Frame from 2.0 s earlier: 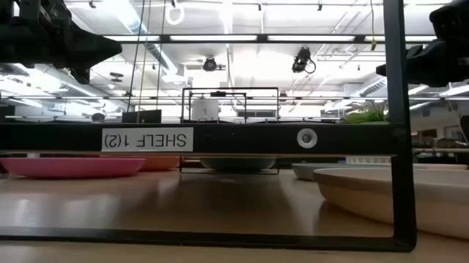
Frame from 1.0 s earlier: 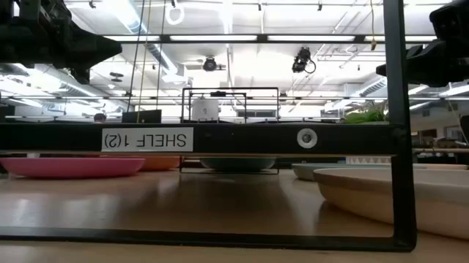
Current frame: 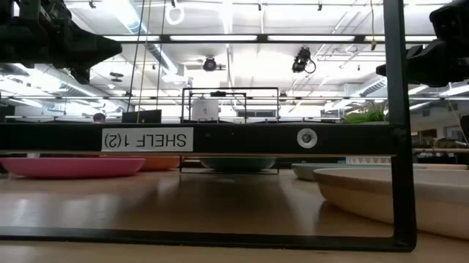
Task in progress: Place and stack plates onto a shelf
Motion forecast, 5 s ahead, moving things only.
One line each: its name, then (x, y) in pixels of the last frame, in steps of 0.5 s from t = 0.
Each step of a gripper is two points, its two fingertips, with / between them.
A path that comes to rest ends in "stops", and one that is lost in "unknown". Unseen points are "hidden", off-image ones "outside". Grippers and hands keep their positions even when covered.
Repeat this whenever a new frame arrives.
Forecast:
robot's left gripper: (122, 47)/(121, 45) (122, 47)/(121, 45) (122, 44)/(121, 41) (118, 49)/(117, 46) (118, 48)/(117, 45) (122, 45)/(121, 42) (125, 49)/(123, 42) (122, 39)/(116, 27) (127, 64)/(124, 52) stops
robot's right gripper: (375, 73)/(374, 73) (375, 73)/(374, 73) (375, 73)/(374, 73) (374, 61)/(373, 61) (367, 43)/(366, 44) (362, 111)/(362, 112) (393, 136)/(382, 134) (388, 138)/(366, 130) (422, 144)/(393, 140) (434, 145)/(404, 145) (439, 163)/(406, 157)

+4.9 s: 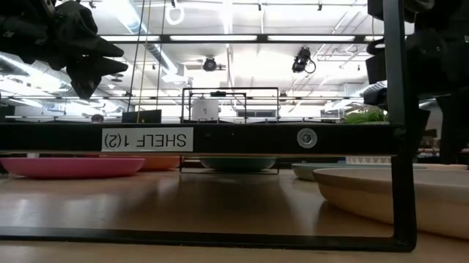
light blue plate: (358, 172) (358, 172) (356, 160) (315, 124) hidden hidden hidden hidden hidden hidden hidden
pink plate: (72, 167) (72, 167) (72, 167) (72, 167) (72, 167) (72, 167) (72, 167) (72, 167) (72, 167) (99, 136) (133, 99)
robot's left gripper: (127, 64)/(124, 52) (127, 64)/(124, 52) (128, 65)/(125, 53) (131, 67)/(129, 56) (128, 76)/(127, 66) (112, 101)/(113, 94) (101, 110)/(97, 101) (72, 139)/(65, 135) (62, 167)/(47, 175) (40, 162)/(40, 162) (66, 55)/(66, 55)
robot's right gripper: (444, 163)/(410, 159) (433, 176)/(409, 170) (421, 173)/(421, 173) (375, 126)/(374, 125) (282, 137)/(281, 137) (259, 139)/(256, 139) (275, 93)/(267, 94) (340, 118)/(330, 116) (348, 118)/(338, 116) (353, 121)/(343, 119) (360, 111)/(350, 110)

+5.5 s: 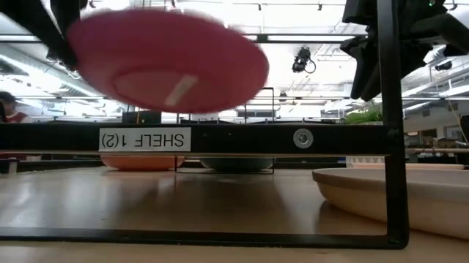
pink plate: (167, 61) (186, 93) (188, 108) stops
orange plate: (142, 161) (142, 161) (142, 161) (142, 161) (141, 161) (136, 159) (131, 156) (132, 143) (159, 87) (186, 31) (207, 15)
black metal-framed shelf: (205, 133) (222, 132) (229, 132) stops
robot's left gripper: (86, 62)/(84, 62) (94, 88)/(87, 90) (89, 58)/(66, 59) (119, 98)/(115, 99) (128, 136)/(127, 137) (129, 151)/(124, 153) (116, 162)/(115, 163) (109, 131)/(109, 131) (145, 46)/(145, 46) outside (129, 11)/(129, 11)
robot's right gripper: (363, 100)/(354, 99) (364, 99)/(354, 98) (364, 100)/(354, 98) (355, 103)/(345, 101) (350, 98)/(340, 97) (353, 98)/(343, 98) (354, 98)/(344, 98) (355, 99)/(345, 99) (360, 103)/(349, 103) (369, 88)/(360, 88) (357, 69)/(349, 69)

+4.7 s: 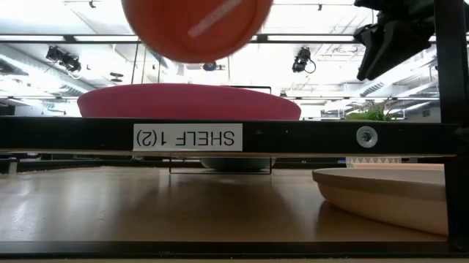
pink plate: (189, 108) (189, 108) (189, 108) (190, 109) (191, 110) (191, 110) (191, 110) (172, 100) (170, 99) (170, 99) (174, 96)
orange plate: (196, 9) (214, 19) (198, 39) (196, 59) (194, 78) (192, 94) (192, 94) (172, 80) (170, 78) (170, 78) (174, 74)
robot's left gripper: outside (137, 11)/(136, 11) (111, 44)/(109, 44) (109, 54)/(85, 52) (104, 22)/(83, 13) (157, 37)/(149, 34) (167, 91)/(150, 88) (155, 58)/(125, 44) (170, 70)/(159, 67) (153, 101)/(151, 101) (152, 122)/(150, 121)
robot's right gripper: (368, 79)/(360, 79) (357, 69)/(350, 70) (354, 67)/(347, 68) (357, 66)/(349, 68) (351, 61)/(343, 62) (338, 54)/(330, 55) (336, 56)/(329, 57) (336, 56)/(329, 57) (337, 56)/(330, 57) (337, 69)/(330, 69) (336, 67)/(329, 67)

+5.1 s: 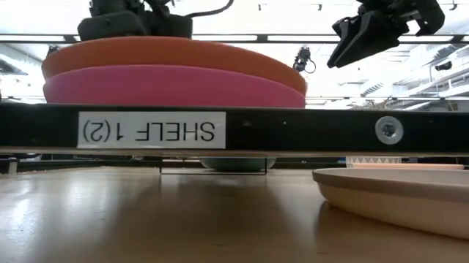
light blue plate: hidden hidden hidden hidden hidden hidden hidden hidden (160, 31) (179, 44) (182, 44)
pink plate: (174, 96) (179, 92) (183, 88) stops
orange plate: (174, 73) (179, 68) (183, 62) stops
robot's left gripper: (153, 121)/(150, 120) (43, 86)/(28, 80) outside outside outside outside outside (107, 66)/(107, 66) (130, 90)/(132, 86) (123, 85)/(126, 67) (135, 76)/(133, 68)

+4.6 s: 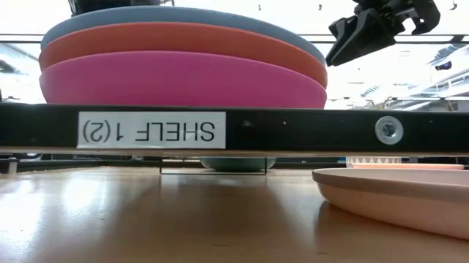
teal plate: (237, 163) (237, 163) (237, 163) (237, 163) (237, 163) (239, 162) (247, 161) (254, 162) hidden hidden hidden
robot's left gripper: (128, 79)/(128, 63) (134, 77)/(133, 71) (114, 67)/(112, 61) (105, 88)/(105, 81) (103, 94)/(105, 85) (105, 70)/(107, 58) (96, 78)/(98, 66) stops
robot's right gripper: (332, 64)/(325, 65) (334, 70)/(327, 71) (346, 74)/(339, 76) (337, 97)/(333, 98) (291, 129)/(291, 129) (275, 151)/(278, 152) (267, 156)/(274, 156) (274, 155)/(280, 155) (282, 168)/(285, 167) (286, 154)/(286, 154) (305, 123)/(305, 123)

